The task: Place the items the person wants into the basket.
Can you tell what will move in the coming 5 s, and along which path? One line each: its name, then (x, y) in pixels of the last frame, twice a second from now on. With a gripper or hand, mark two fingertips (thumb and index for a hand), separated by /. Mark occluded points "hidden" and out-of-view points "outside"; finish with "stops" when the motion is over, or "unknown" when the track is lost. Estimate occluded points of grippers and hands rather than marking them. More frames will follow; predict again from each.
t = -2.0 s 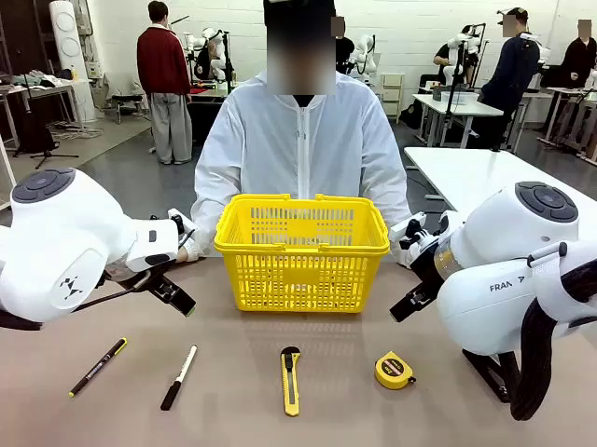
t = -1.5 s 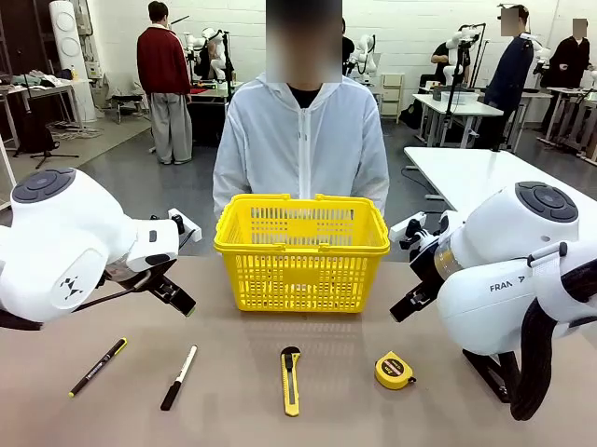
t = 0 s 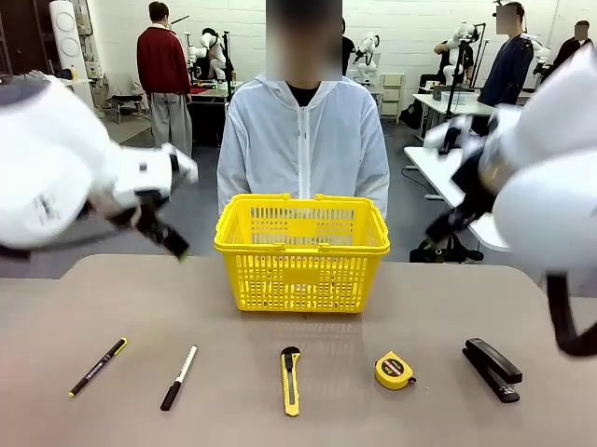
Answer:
hand on the right: outside outside outside outside outside outside (388, 225)/(396, 232) (429, 255)/(448, 270) (441, 268)/(465, 287) (438, 269)/(463, 291) (433, 266)/(458, 288)
robot's left gripper: (184, 259)/(154, 236) (173, 156)/(138, 132) (168, 149)/(132, 124) (121, 140)/(93, 133) (0, 104)/outside outside stops
robot's right gripper: (470, 220)/(431, 243) (484, 136)/(438, 156) (483, 145)/(438, 165) (520, 146)/(479, 154) outside outside outside outside outside outside/(555, 226) (562, 296)/(511, 291)

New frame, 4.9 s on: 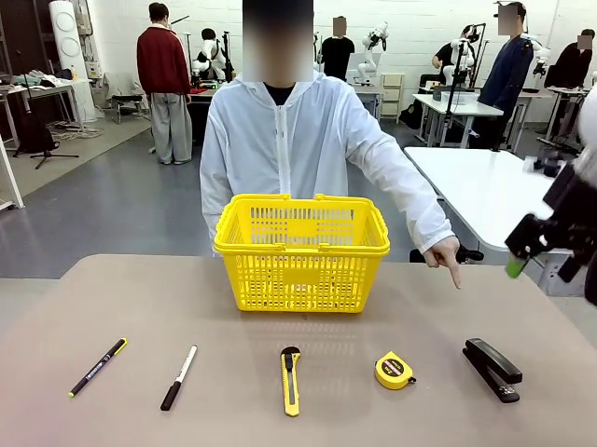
black stapler: (493, 370) (493, 370) (493, 370) (493, 370) (493, 370) (494, 370) (495, 370) (495, 360) (457, 260) (382, 180) (333, 200)
robot's right gripper: (563, 283)/(512, 277) (550, 326)/(502, 321) (535, 342)/(490, 339) (526, 347)/(482, 346) (524, 360)/(481, 361) (518, 372)/(488, 372) (514, 374)/(493, 375) (510, 372)/(495, 372) (503, 265)/(488, 267) (392, 180)/(383, 183) (345, 200)/(339, 204)

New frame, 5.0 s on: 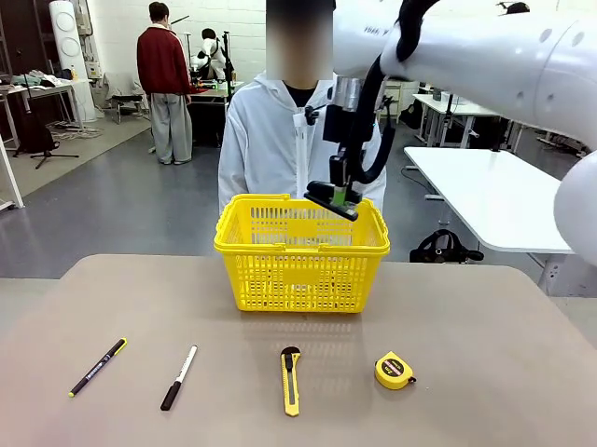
black stapler: (333, 200) (312, 209) (317, 227) (320, 240) (321, 259) (322, 276) stops
robot's right gripper: (345, 200)/(339, 204) (323, 210)/(318, 215) (328, 230)/(324, 236) (331, 243)/(327, 249) (335, 239)/(328, 249) (336, 231)/(324, 246) (381, 145)/(361, 152) outside/(585, 57) outside outside outside

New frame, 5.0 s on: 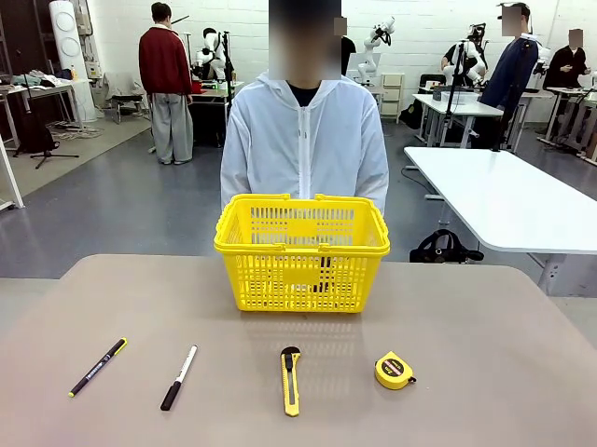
hand on the left: outside outside (162, 176)/(149, 180) (149, 232)/(134, 248) (136, 271)/(119, 296) (132, 274)/(116, 299) (134, 272)/(118, 296) (142, 267)/(124, 290) (146, 265)/(131, 285) (150, 263)/(138, 280) (153, 262)/(142, 276)
robot's left gripper: outside outside outside outside outside (98, 248)/(61, 240) (103, 310)/(66, 301) (108, 348)/(73, 338) (112, 353)/(78, 340) (117, 363)/(84, 347) (121, 360)/(89, 344)

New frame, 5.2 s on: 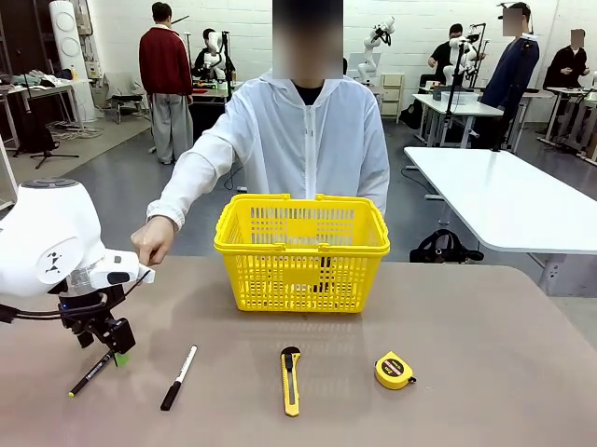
black and yellow highlighter pen: (98, 367) (97, 367) (96, 367) (96, 367) (98, 248) (179, 219) (281, 211) (281, 235) (277, 242) (276, 262) (275, 278)
hand on the left: (154, 262)/(143, 275) (168, 243)/(157, 251) (182, 224)/(172, 228) outside outside outside outside outside outside outside outside
robot's left gripper: (118, 363)/(93, 350) (113, 365)/(99, 357) (109, 361)/(104, 358) (108, 360)/(104, 358) (105, 261)/(101, 259) (207, 176)/(204, 175) (290, 213)/(288, 211) (290, 239)/(288, 236) (284, 246)/(283, 244) (285, 249)/(281, 241) (287, 251)/(278, 235)

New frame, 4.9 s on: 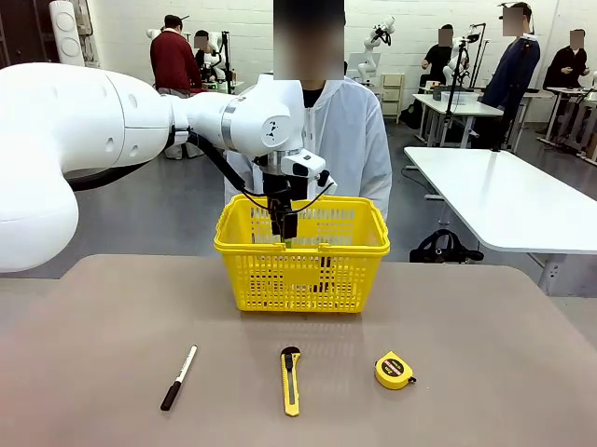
hand on the right: outside outside outside outside outside outside (386, 221)/(395, 230) (416, 250)/(426, 266) (398, 279)/(408, 307) (399, 275)/(410, 301) (401, 274)/(411, 299)
robot's left gripper: (286, 251)/(279, 236) (287, 240)/(277, 222) (241, 144)/(228, 129) (95, 95)/(83, 81) (15, 121)/(5, 108) (5, 130)/outside (2, 136)/outside stops
robot's right gripper: outside outside outside outside outside outside outside outside outside outside (531, 256)/(489, 258)

